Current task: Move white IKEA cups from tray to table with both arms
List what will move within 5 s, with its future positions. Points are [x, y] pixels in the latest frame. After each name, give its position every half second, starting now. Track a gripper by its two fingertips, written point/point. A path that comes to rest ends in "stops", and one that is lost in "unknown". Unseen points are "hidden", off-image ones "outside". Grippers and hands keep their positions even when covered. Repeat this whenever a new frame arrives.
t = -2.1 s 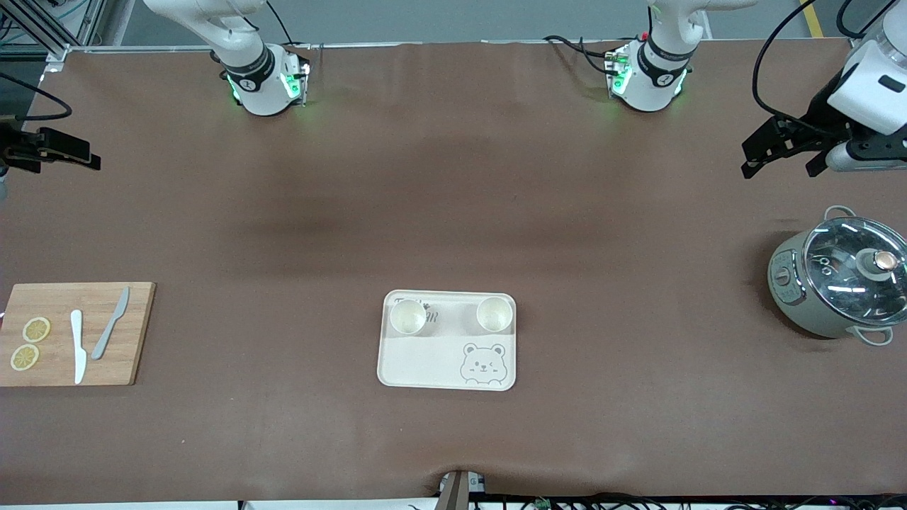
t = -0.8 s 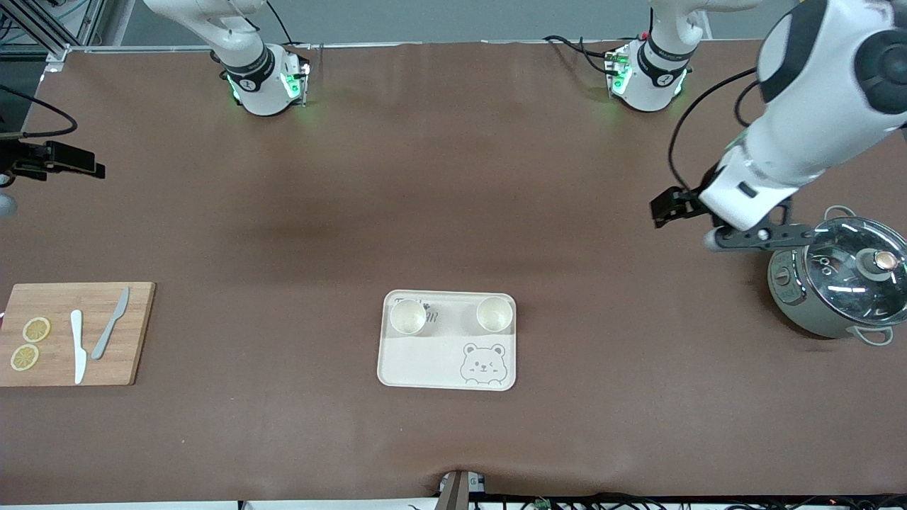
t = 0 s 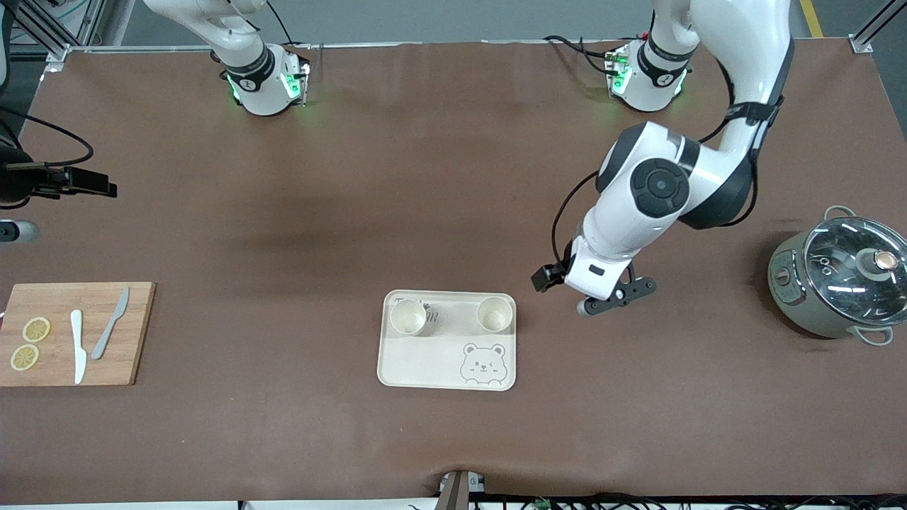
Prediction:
white cup: [493, 315] [493, 315] [493, 315] [493, 315] [497, 319] [533, 322] [592, 303] [617, 293] [641, 283] [662, 275] [662, 273]
robot's left gripper: [543, 286]/[584, 272] [510, 317]/[544, 298] [500, 319]/[524, 305] [499, 312]/[514, 304] [508, 316]/[510, 315] [544, 316]/[546, 315] [608, 298]/[610, 298] [658, 277]/[659, 276] [668, 273]/[669, 272] [674, 270]/[676, 270] [671, 274]/[689, 266]
robot's right gripper: [62, 193]/[114, 191] [63, 201]/[115, 200] [68, 211]/[119, 211] [65, 213]/[114, 216] [101, 217]/[140, 220] [155, 230]/[191, 245] [201, 239]/[230, 262] [272, 245]/[297, 276] [323, 259]/[341, 294] [369, 270]/[382, 307] [393, 284]/[404, 320]

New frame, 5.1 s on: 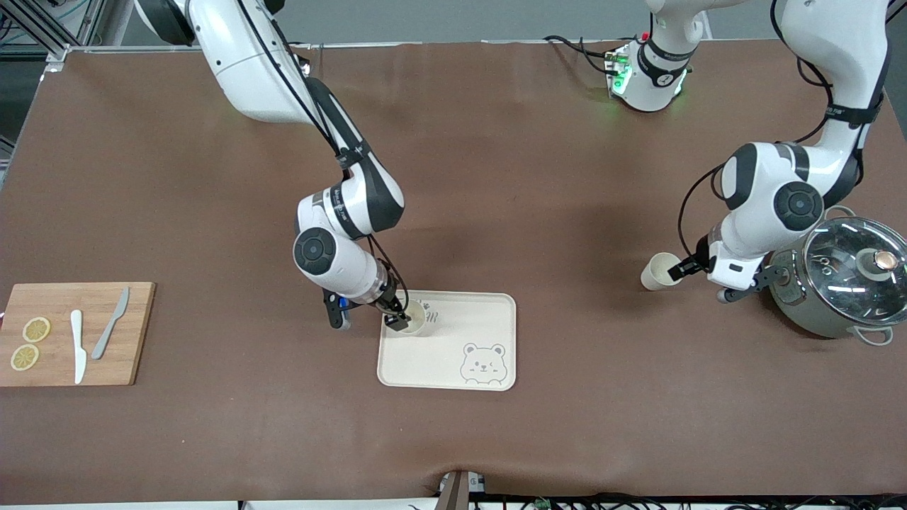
white cup: [408, 317] [412, 317] [407, 308] [358, 286] [281, 266] [228, 256] [209, 250] stops
robot's left gripper: [675, 276]/[698, 264] [695, 268]/[735, 251] [736, 249]/[786, 235] [764, 233]/[819, 219] [784, 221]/[843, 206] [801, 209]/[863, 194] [828, 198]/[896, 188] [824, 176]/[888, 167] [812, 163]/[876, 155] stops
robot's right gripper: [398, 285]/[408, 319] [414, 296]/[417, 304] [418, 303]/[418, 304] [350, 271]/[351, 272] [273, 260]/[274, 260] [202, 255]/[203, 255] [194, 244]/[195, 244] [194, 244]/[198, 244] [176, 232]/[206, 236] [135, 239]/[173, 241] [95, 231]/[140, 230]

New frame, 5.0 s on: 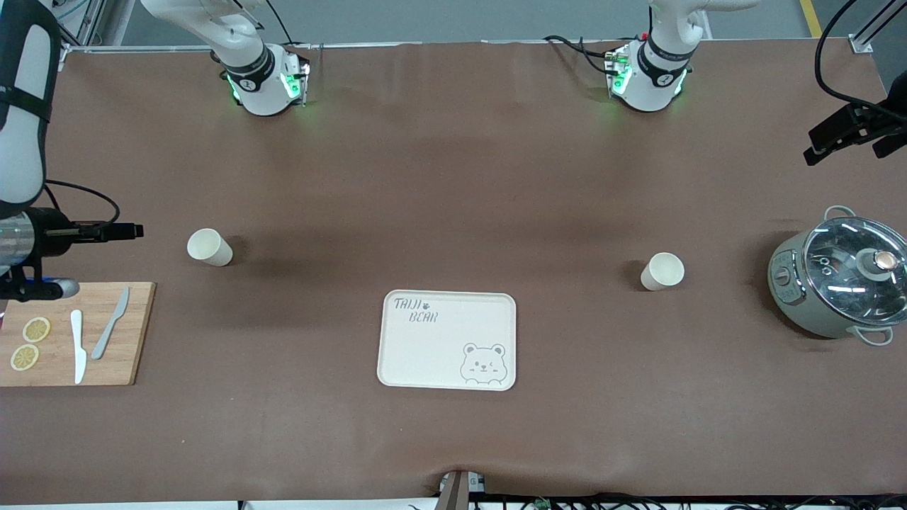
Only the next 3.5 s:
robot's right gripper: [95, 231]/[140, 230] [48, 213]/[100, 210] [19, 179]/[72, 172] [40, 171]/[101, 160] [41, 159]/[97, 150] [45, 156]/[101, 151] [32, 152]/[92, 149] [30, 155]/[92, 152]

